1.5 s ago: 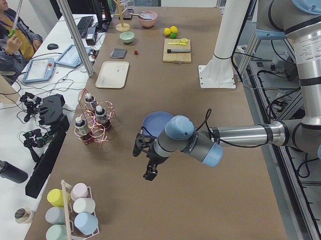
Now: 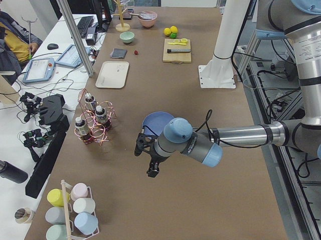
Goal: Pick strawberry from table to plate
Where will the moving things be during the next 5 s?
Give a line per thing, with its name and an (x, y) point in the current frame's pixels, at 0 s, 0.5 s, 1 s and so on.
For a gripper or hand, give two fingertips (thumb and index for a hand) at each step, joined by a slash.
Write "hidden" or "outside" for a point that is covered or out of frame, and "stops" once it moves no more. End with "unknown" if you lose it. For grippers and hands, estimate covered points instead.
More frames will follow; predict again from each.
left gripper: (148, 176)/(154, 177) (150, 177)/(156, 178) (152, 178)/(157, 179) (152, 177)/(158, 178) (151, 175)/(157, 175) (150, 170)/(155, 171) (149, 166)/(153, 167) (147, 154)/(152, 154) (148, 145)/(152, 145) (151, 144)/(155, 144) (154, 144)/(158, 144)
hand on the left: outside outside (24, 35)/(28, 39) (26, 49)/(30, 51) (26, 58)/(30, 60) (25, 59)/(29, 62) (23, 61)/(27, 64) stops

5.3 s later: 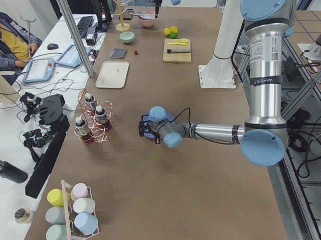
blue plate: (158, 125) (157, 108) (159, 90) (162, 71) (163, 71) (165, 71) stops
red strawberry: (136, 53) (136, 53) (136, 53) (136, 53) (136, 53) (136, 53) (136, 53) (136, 52) (144, 57) (156, 66) (165, 72)
left gripper: (156, 143)/(160, 143) (155, 124)/(158, 124) (160, 101)/(163, 101) (166, 79)/(168, 79) (167, 79)/(170, 79) (169, 80)/(171, 80) (170, 80)/(172, 80) (166, 80)/(169, 80) (157, 87)/(160, 87) (145, 97)/(149, 97) (135, 106)/(138, 106)
right gripper: (155, 18)/(157, 18) (152, 19)/(153, 19) (145, 28)/(147, 28) (139, 37)/(140, 37) (138, 43)/(139, 43) (136, 48)/(138, 48) (135, 54)/(137, 54) (135, 53)/(137, 53) (142, 58)/(144, 58) (154, 66)/(156, 66) (162, 69)/(164, 69)

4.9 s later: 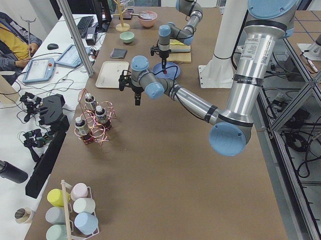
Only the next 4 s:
left gripper: (136, 105)/(139, 105) (130, 110)/(133, 111) (124, 117)/(128, 117) (124, 135)/(129, 136) (124, 153)/(130, 154) (127, 157)/(132, 158) (130, 159)/(135, 160) (131, 160)/(136, 161) (131, 161)/(136, 162)
right gripper: (163, 72)/(166, 72) (157, 58)/(159, 58) (152, 46)/(154, 46) outside outside outside outside outside outside

